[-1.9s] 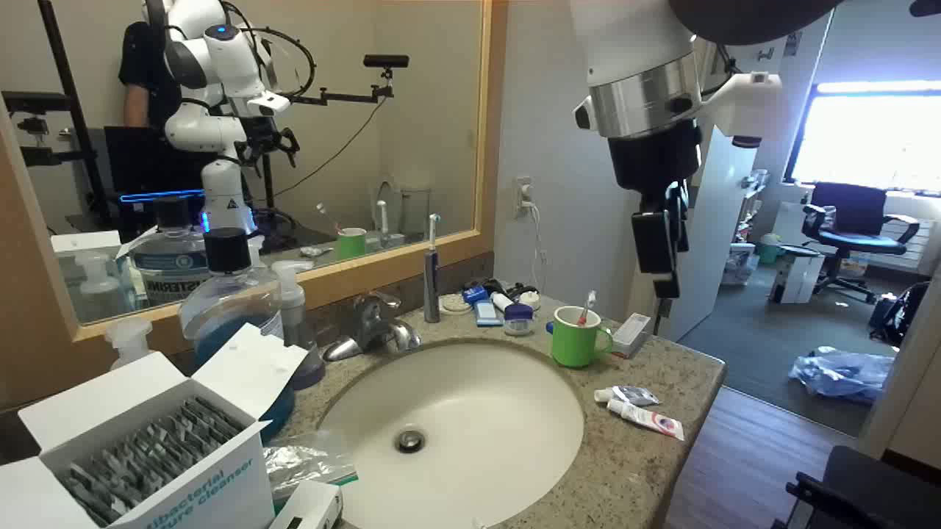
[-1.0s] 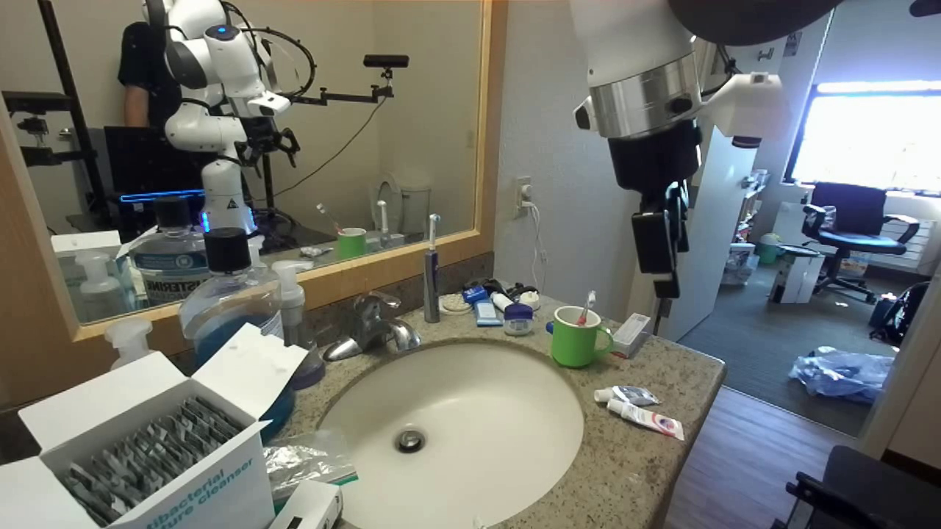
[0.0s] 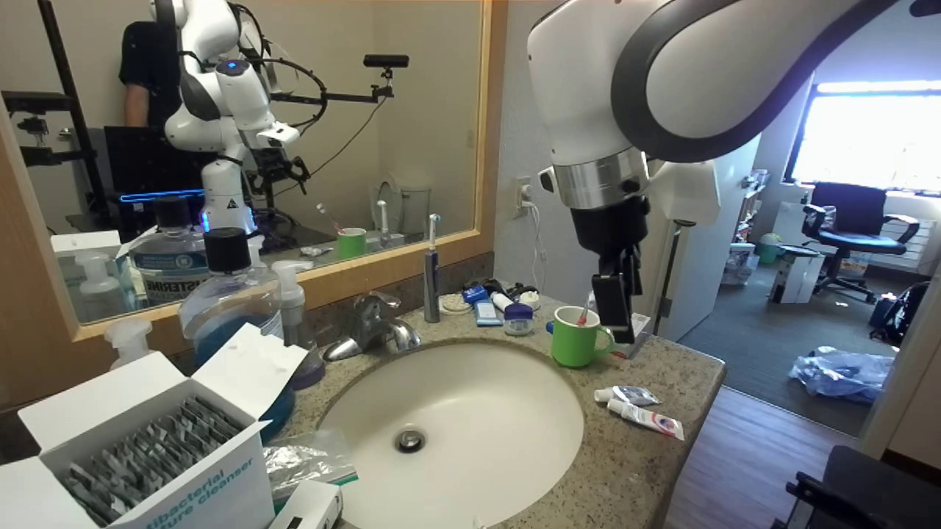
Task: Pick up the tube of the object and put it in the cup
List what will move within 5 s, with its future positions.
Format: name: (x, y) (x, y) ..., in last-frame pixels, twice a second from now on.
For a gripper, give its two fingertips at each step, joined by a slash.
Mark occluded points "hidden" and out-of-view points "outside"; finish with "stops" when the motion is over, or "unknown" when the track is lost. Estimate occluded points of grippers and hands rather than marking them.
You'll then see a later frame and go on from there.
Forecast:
gripper: (632, 296)/(625, 339) (629, 301)/(623, 345) (639, 328)/(642, 370) (655, 345)/(665, 387) (643, 358)/(659, 401) (637, 371)/(656, 413) (635, 374)/(653, 415) (642, 389)/(660, 431) (645, 401)/(661, 444) (643, 403)/(658, 444) (640, 407)/(652, 441)

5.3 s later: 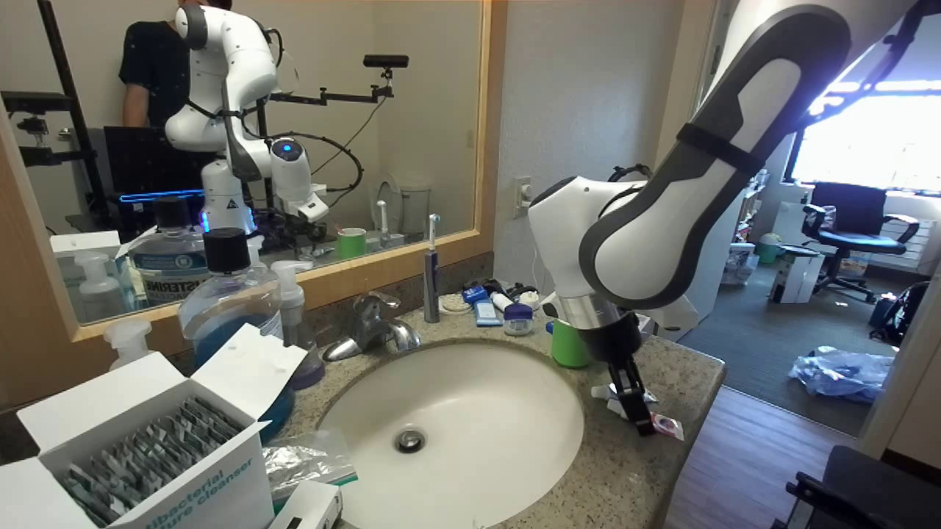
white and red toothpaste tube: (645, 419) (644, 417) (649, 414) (664, 405) (670, 381) (671, 352) (675, 332) (689, 306) (694, 286) (691, 281) (683, 276)
gripper: (640, 409)/(647, 432) (639, 414)/(641, 421) (642, 416)/(643, 420) (661, 407)/(662, 411) (664, 381)/(665, 385) (664, 351)/(665, 355) (671, 329)/(670, 333) (680, 306)/(679, 310) (693, 283)/(692, 286) (687, 282)/(687, 285) (683, 278)/(682, 281)

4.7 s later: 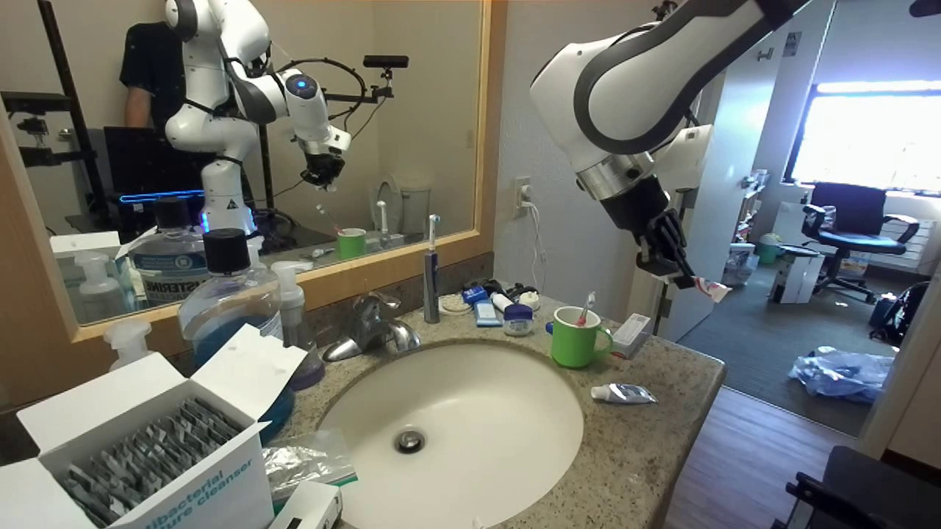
white and red toothpaste tube: (691, 282) (676, 271) (660, 259) (645, 249) (634, 265) (624, 281) (616, 289) (609, 287) (604, 285) (602, 281) (596, 277)
gripper: (687, 283)/(686, 286) (677, 267)/(676, 270) (674, 242)/(673, 244) (643, 255)/(642, 258) (629, 278)/(628, 281) (625, 287)/(624, 289) (619, 294)/(618, 296) (612, 293)/(611, 295) (603, 289)/(602, 291) (604, 285)/(603, 287) (601, 275)/(599, 282)

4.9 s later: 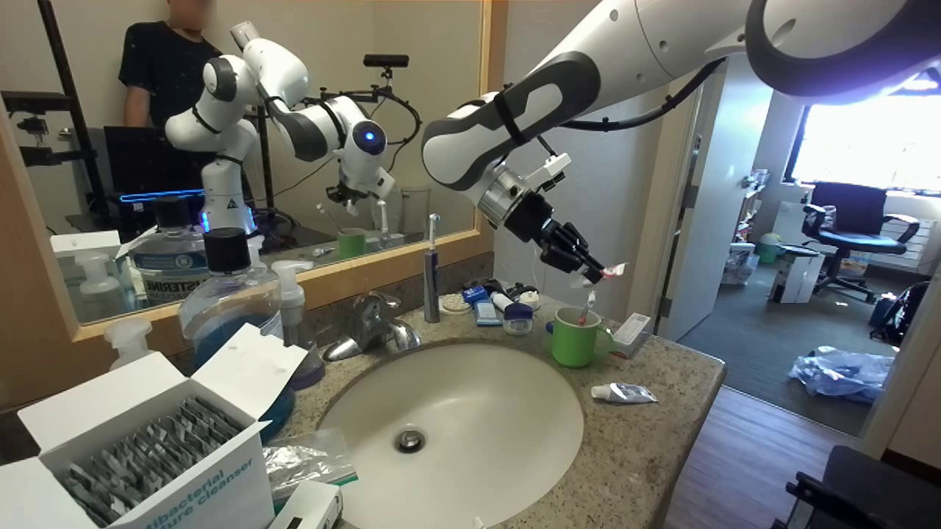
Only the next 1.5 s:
white and red toothpaste tube: (597, 275) (589, 292) (581, 308) (575, 322)
gripper: (601, 276)/(600, 281) (601, 267)/(594, 284) (601, 231)/(594, 250) (615, 221)/(614, 242)

